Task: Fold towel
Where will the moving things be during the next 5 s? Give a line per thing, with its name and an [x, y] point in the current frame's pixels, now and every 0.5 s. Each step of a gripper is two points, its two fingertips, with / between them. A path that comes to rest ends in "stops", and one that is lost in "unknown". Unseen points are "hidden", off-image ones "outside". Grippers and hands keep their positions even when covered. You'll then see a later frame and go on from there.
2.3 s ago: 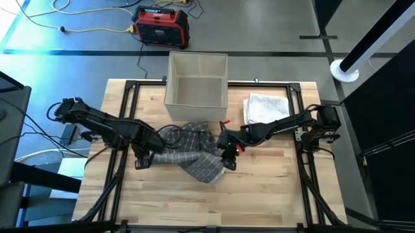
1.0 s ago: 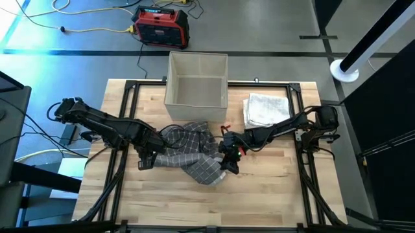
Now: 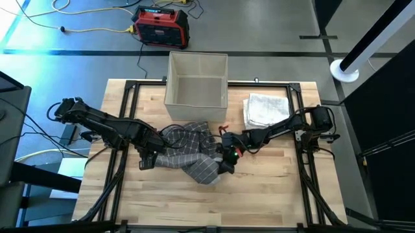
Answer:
grey checkered towel: [192, 151] [192, 152] [193, 150] [198, 143] [203, 137] [208, 141] [212, 160] [216, 180] [213, 179] [211, 165] [208, 156]
robot's left gripper: [150, 153]/[150, 153] [150, 153]/[150, 153] [150, 153]/[150, 153] [150, 152]/[150, 152] [164, 135]/[164, 135] [170, 96]/[170, 97] [126, 93]/[126, 94] [97, 151]/[97, 151] [101, 138]/[101, 138] [173, 108]/[173, 108] [178, 101]/[178, 101]
robot's right gripper: [218, 173]/[219, 171] [220, 180]/[220, 174] [216, 182]/[216, 177] [219, 179]/[219, 178] [233, 150]/[233, 150] [248, 102]/[248, 102] [273, 108]/[273, 108] [320, 195]/[320, 195] [324, 156]/[324, 156] [276, 104]/[276, 104] [259, 110]/[259, 110]

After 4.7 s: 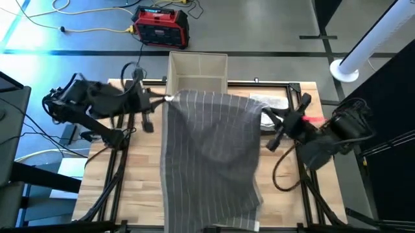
grey checkered towel: [210, 159] [207, 157] [207, 164] [206, 174] [205, 179] [202, 184] [200, 186] [199, 186] [201, 187] [207, 184] [209, 184]
robot's left gripper: [171, 96]/[171, 96] [180, 100]/[180, 100] [165, 120]/[165, 120] [162, 163]/[162, 163] [160, 191]/[160, 191] [153, 197]/[153, 197] [146, 200]/[145, 205] [158, 183]/[157, 188] [162, 179]/[162, 179] [170, 167]/[170, 167] [174, 141]/[174, 146]
robot's right gripper: [263, 106]/[263, 106] [260, 113]/[260, 113] [256, 136]/[256, 136] [249, 176]/[249, 176] [254, 194]/[254, 194] [252, 204]/[252, 204] [255, 213]/[256, 208] [248, 194]/[248, 192] [244, 175]/[244, 175] [259, 159]/[259, 159] [256, 155]/[258, 147]

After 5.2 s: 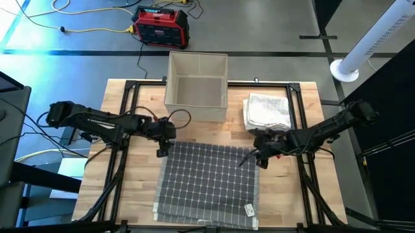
grey checkered towel: [209, 184] [209, 184] [209, 181] [209, 170] [207, 185] [207, 190] [206, 192] [207, 192] [211, 185] [216, 178] [220, 171]
robot's left gripper: [174, 137]/[174, 144] [170, 141]/[169, 148] [168, 142]/[168, 142] [167, 132]/[167, 132] [156, 162]/[156, 162] [156, 189]/[156, 189] [155, 201]/[153, 204] [154, 182]/[154, 185] [153, 176]/[153, 180] [159, 177]/[159, 180] [178, 163]/[178, 166]
robot's right gripper: [253, 154]/[256, 144] [254, 155]/[257, 145] [256, 151]/[256, 151] [257, 142]/[257, 142] [257, 175]/[257, 175] [256, 201]/[256, 201] [259, 213]/[258, 208] [261, 186]/[264, 182] [254, 190]/[261, 188] [256, 190]/[258, 189] [255, 167]/[255, 167]

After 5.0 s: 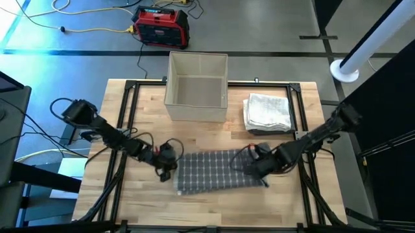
grey checkered towel: [220, 171] [220, 167] [220, 164] stops
robot's left gripper: [178, 163]/[178, 166] [193, 156]/[193, 159] [197, 156]/[197, 159] [196, 155]/[196, 158] [194, 148]/[194, 151] [196, 152]/[197, 155] [195, 148]/[196, 151] [191, 155]/[191, 158] [190, 159]/[190, 162] stops
robot's right gripper: [255, 167]/[255, 167] [216, 158]/[217, 158] [205, 157]/[205, 157] [203, 156]/[207, 154] [230, 158]/[234, 153] [239, 165]/[239, 165] [267, 145]/[268, 141] [278, 142]/[279, 131] [269, 134]/[269, 120] [276, 138]/[278, 124] [268, 136]/[271, 124]

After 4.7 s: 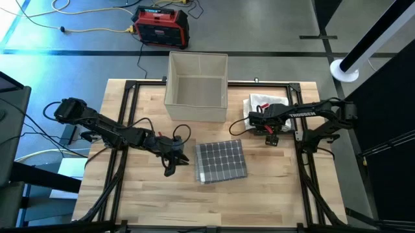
grey checkered towel: [221, 162] [221, 162] [221, 162] [221, 162] [217, 162] [211, 162] [212, 162] [209, 163] [203, 163] stops
white folded towel: [267, 112] [266, 113] [264, 117] [262, 136] [252, 152] [236, 157] [222, 154] [208, 154] [202, 156] stops
dark grey folded towel: [269, 117] [268, 118] [266, 123] [263, 143] [251, 159] [234, 163] [221, 160] [209, 160] [203, 162] stops
robot's left gripper: [189, 161]/[188, 164] [188, 162]/[188, 165] [189, 161]/[188, 163] [188, 154]/[188, 157] [175, 152]/[175, 155] [187, 156]/[187, 159] [189, 156]/[189, 159] [188, 159]/[188, 162] [177, 159]/[177, 160] [178, 157]/[178, 157] [187, 155]/[187, 155]
robot's right gripper: [273, 138]/[275, 124] [269, 136]/[272, 125] [266, 133]/[268, 131] [262, 146]/[265, 144] [256, 160]/[260, 160] [226, 159]/[229, 159] [213, 158]/[216, 158] [195, 158]/[204, 157] [220, 159]/[223, 157] [220, 170]/[220, 170] [213, 168]/[213, 168]

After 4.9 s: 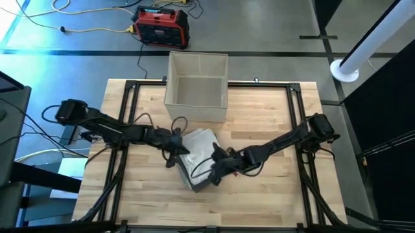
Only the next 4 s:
robot's left gripper: [189, 154]/[189, 154] [189, 152]/[189, 152] [165, 132]/[165, 132] [147, 106]/[147, 106] [155, 124]/[155, 124] [159, 137]/[159, 137] [163, 137]/[163, 137] stops
robot's right gripper: [212, 167]/[212, 167] [216, 167]/[216, 167] [234, 138]/[234, 138] [258, 120]/[258, 120] [257, 141]/[257, 141] [264, 137]/[264, 137] stops

